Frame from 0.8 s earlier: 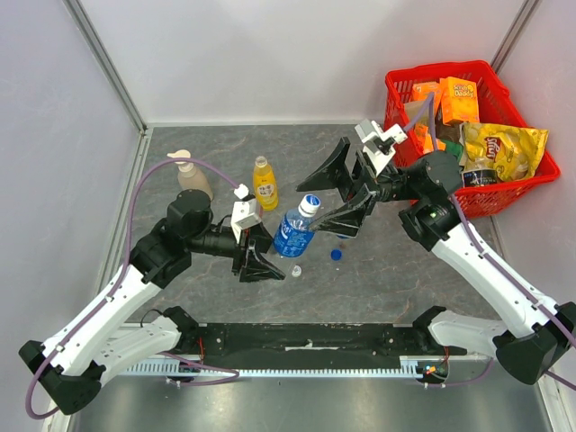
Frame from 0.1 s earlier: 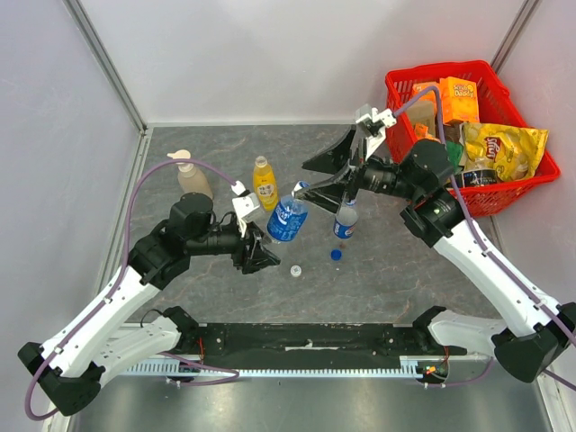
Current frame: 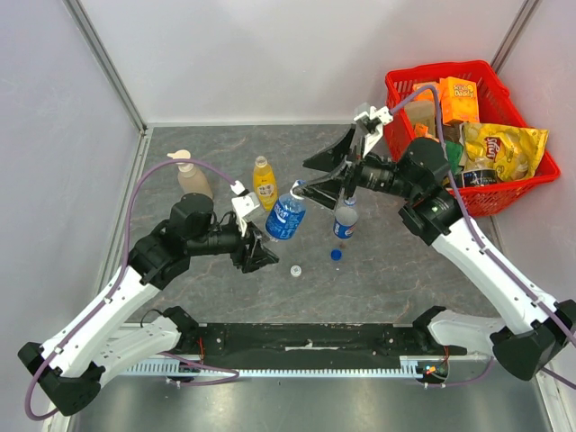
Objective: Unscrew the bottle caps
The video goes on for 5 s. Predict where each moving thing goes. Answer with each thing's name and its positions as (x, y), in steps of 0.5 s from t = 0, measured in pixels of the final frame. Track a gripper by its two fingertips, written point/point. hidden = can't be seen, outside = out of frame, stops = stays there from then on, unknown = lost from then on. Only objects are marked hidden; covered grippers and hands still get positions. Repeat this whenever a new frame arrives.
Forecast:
clear bottle with blue label: (283, 221) (273, 215) (270, 212) (271, 211) (272, 211) (274, 212) (284, 224) (294, 236) (295, 239) (292, 237) (279, 227)
white cap with blue top: (298, 188) (289, 184) (286, 183) (287, 183) (287, 182) (289, 183) (299, 193) (310, 204) (315, 204) (317, 198) (312, 202)
robot's left gripper: (270, 241)/(279, 258) (254, 233)/(267, 247) (252, 234)/(266, 247) (252, 234)/(265, 248) (253, 233)/(267, 246) (255, 234)/(268, 248) (275, 245)/(281, 262) (290, 258)/(288, 277) (290, 265)/(287, 283) (285, 261)/(286, 279) (271, 244)/(281, 258)
robot's right gripper: (295, 186)/(304, 162) (290, 174)/(304, 164) (287, 172)/(295, 169) (286, 176)/(292, 175) (286, 181)/(289, 180) (286, 182)/(288, 180) (297, 192)/(296, 186) (310, 208)/(306, 199) (317, 211)/(312, 200) (314, 202)/(311, 191) (308, 205)/(308, 196)

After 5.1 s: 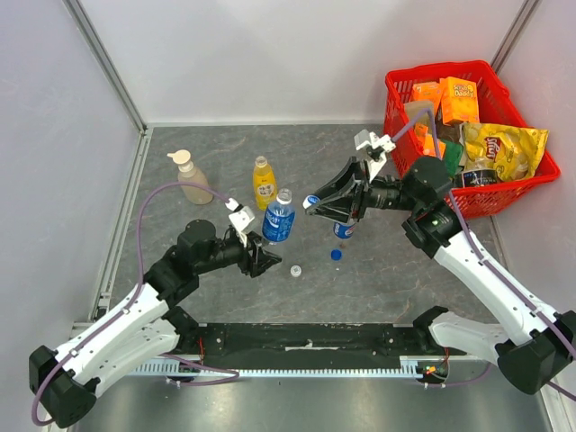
clear bottle with blue label: (277, 225) (261, 229) (259, 221) (256, 218) (254, 217) (254, 218) (256, 218) (259, 218) (273, 207) (276, 214) (271, 222)
white cap with blue top: (311, 203) (300, 228) (295, 245) (297, 250) hidden hidden hidden hidden hidden hidden (309, 252)
robot's left gripper: (270, 243)/(281, 257) (259, 242)/(272, 254) (257, 233)/(271, 242) (253, 235)/(268, 241) (252, 234)/(268, 239) (254, 236)/(269, 241) (254, 237)/(270, 241) (255, 239)/(273, 244) (250, 248)/(274, 253) (250, 247)/(275, 253) (248, 238)/(273, 245)
robot's right gripper: (307, 207)/(307, 198) (296, 233)/(299, 226) (290, 252)/(294, 246) (295, 252)/(300, 246) (300, 259)/(305, 253) (295, 265)/(311, 249) (293, 262)/(310, 243) (292, 262)/(310, 242) (292, 261)/(310, 241) (292, 260)/(310, 240) (290, 257)/(309, 236)

